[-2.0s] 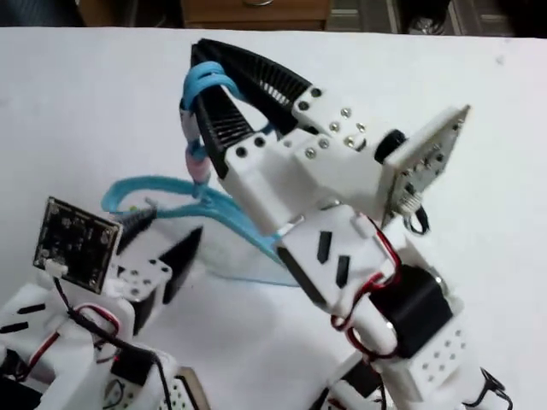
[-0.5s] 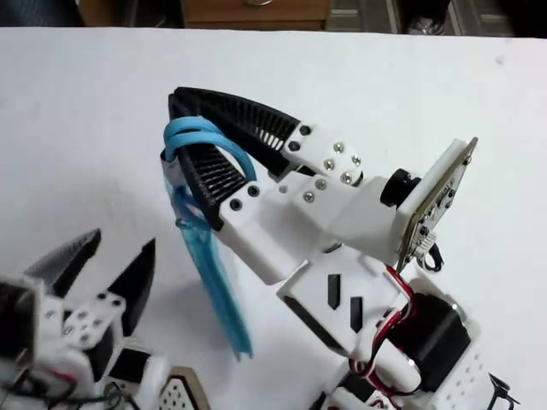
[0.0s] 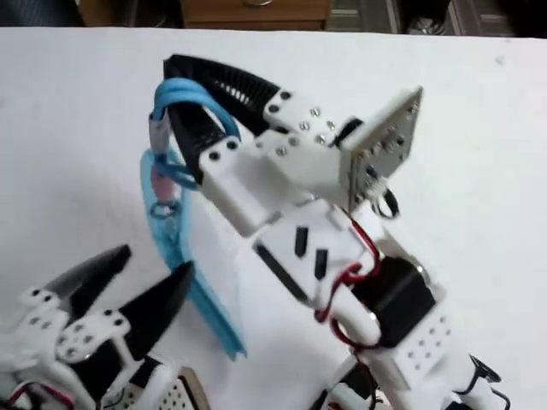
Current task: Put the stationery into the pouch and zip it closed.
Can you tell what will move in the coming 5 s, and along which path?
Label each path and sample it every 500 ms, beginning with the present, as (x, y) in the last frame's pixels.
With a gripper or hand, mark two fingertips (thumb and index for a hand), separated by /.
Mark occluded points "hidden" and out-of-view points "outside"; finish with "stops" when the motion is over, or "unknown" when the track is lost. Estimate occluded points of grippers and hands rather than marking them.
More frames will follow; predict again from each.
clear pouch with blue zipper: (195, 248) (195, 226) (193, 235) (212, 243) (226, 252) (219, 265) (213, 278) (205, 271) (192, 180) (215, 186) (210, 185)
left gripper: (129, 246)/(192, 261) (142, 240)/(192, 249) (128, 229)/(191, 229) (141, 209)/(198, 215) (145, 192)/(199, 201) (118, 188)/(175, 187) (91, 185)/(152, 174) (71, 184)/(136, 166) (79, 192)/(147, 180) (111, 204)/(175, 201) (152, 220)/(209, 240)
right gripper: (165, 61)/(174, 56) (173, 46)/(181, 40) (174, 43)/(182, 37) (156, 58)/(164, 51) (143, 65)/(151, 59) (147, 42)/(156, 38) (151, 19)/(160, 17) (154, 0)/(164, 0) outside outside outside

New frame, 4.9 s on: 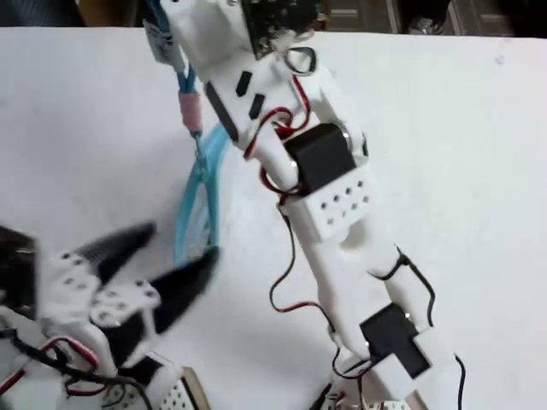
clear pouch with blue zipper: (214, 186) (195, 181) (185, 175) (187, 168) (189, 161) (196, 165) (205, 178) (201, 193) (196, 181) (197, 179) (210, 190)
left gripper: (156, 224)/(218, 247) (136, 205)/(173, 213) (122, 190)/(147, 189) (118, 183)/(153, 182) (114, 176)/(159, 175) (90, 173)/(145, 171) (51, 173)/(120, 170) (162, 201)/(202, 224) (136, 184)/(159, 193) (129, 162)/(142, 162) (158, 144)/(170, 143)

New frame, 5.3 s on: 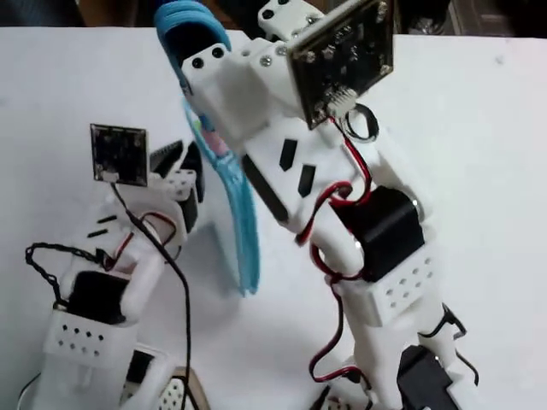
clear pouch with blue zipper: (220, 196) (224, 203) (228, 209) (229, 212) (217, 208) (198, 203) (182, 212) (175, 231) (171, 231) (166, 229) (168, 220)
left gripper: (181, 141)/(195, 142) (166, 171)/(197, 177) (150, 201)/(200, 213) (182, 220)/(240, 235) (202, 214)/(241, 223) (178, 206)/(200, 208) (144, 217)/(171, 215) (135, 225)/(163, 223) (129, 231)/(159, 228) (122, 237)/(153, 232) (126, 222)/(156, 218)
right gripper: (179, 0)/(195, 0) (182, 5)/(197, 3) (185, 11)/(198, 6) (184, 13)/(197, 8) (183, 13)/(196, 8) (194, 8)/(207, 5) (209, 0)/(222, 0) outside outside (297, 10)/(309, 7) (255, 49)/(282, 40)

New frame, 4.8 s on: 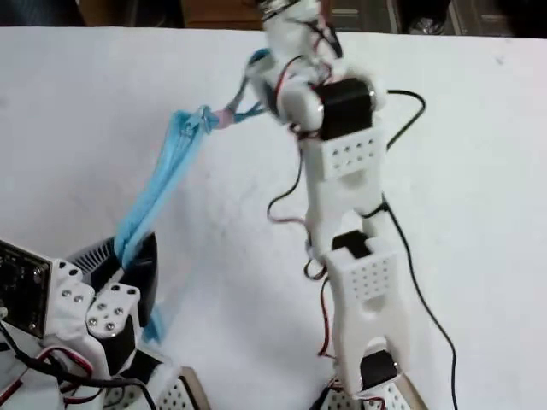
clear pouch with blue zipper: (166, 227) (171, 209) (156, 130) (135, 162) (153, 193) (203, 225) (208, 253) (210, 276) (212, 299) (214, 313) (214, 313)
left gripper: (122, 237)/(153, 232) (132, 201)/(162, 197) (120, 108)/(144, 99) (106, 141)/(128, 132) (124, 173)/(153, 171) (144, 199)/(188, 205) (115, 214)/(161, 217) (121, 224)/(153, 225) (126, 233)/(145, 234) (130, 239)/(140, 239) (130, 239)/(140, 239)
right gripper: (260, 58)/(279, 51) (248, 36)/(286, 24) (353, 45)/(365, 43) (340, 157)/(351, 155) (331, 236)/(340, 233) (328, 260)/(335, 257) (326, 272)/(334, 269) (326, 278)/(334, 274) (327, 284)/(335, 280) stops

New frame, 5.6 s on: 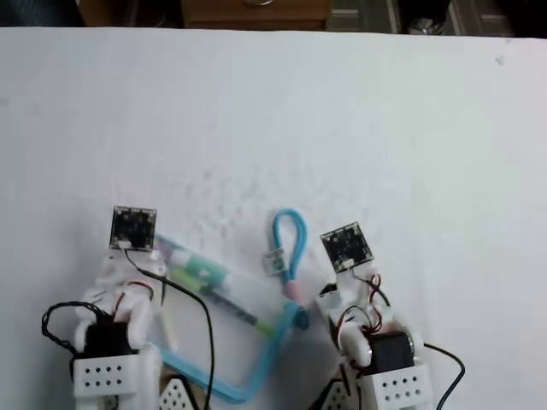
human hand: outside outside outside (506, 70)/(496, 75) (502, 58)/(494, 68) (499, 55)/(496, 67) (499, 54)/(497, 66) outside outside outside outside

